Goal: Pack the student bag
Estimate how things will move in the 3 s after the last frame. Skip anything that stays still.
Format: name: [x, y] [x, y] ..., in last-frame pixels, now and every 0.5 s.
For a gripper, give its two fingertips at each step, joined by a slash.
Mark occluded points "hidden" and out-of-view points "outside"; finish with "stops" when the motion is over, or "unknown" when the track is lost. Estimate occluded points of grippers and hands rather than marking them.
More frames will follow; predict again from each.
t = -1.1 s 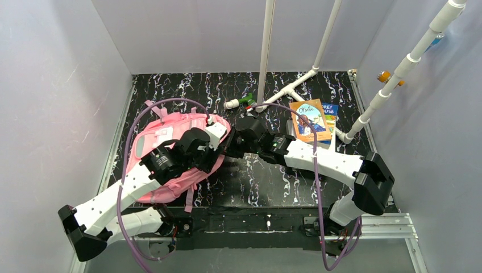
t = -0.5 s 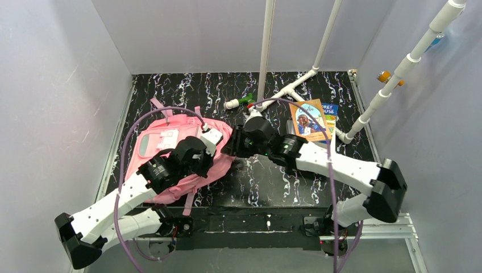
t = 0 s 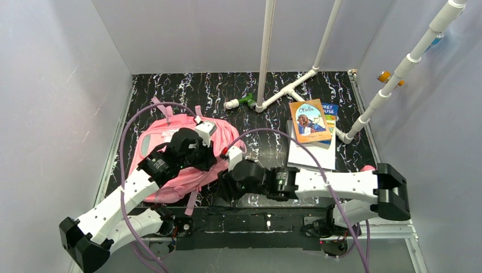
pink backpack: [185, 157] [196, 156] stops
robot's right gripper: [216, 192]/[226, 186] [208, 191]/[216, 184] [206, 185]/[213, 180] stops

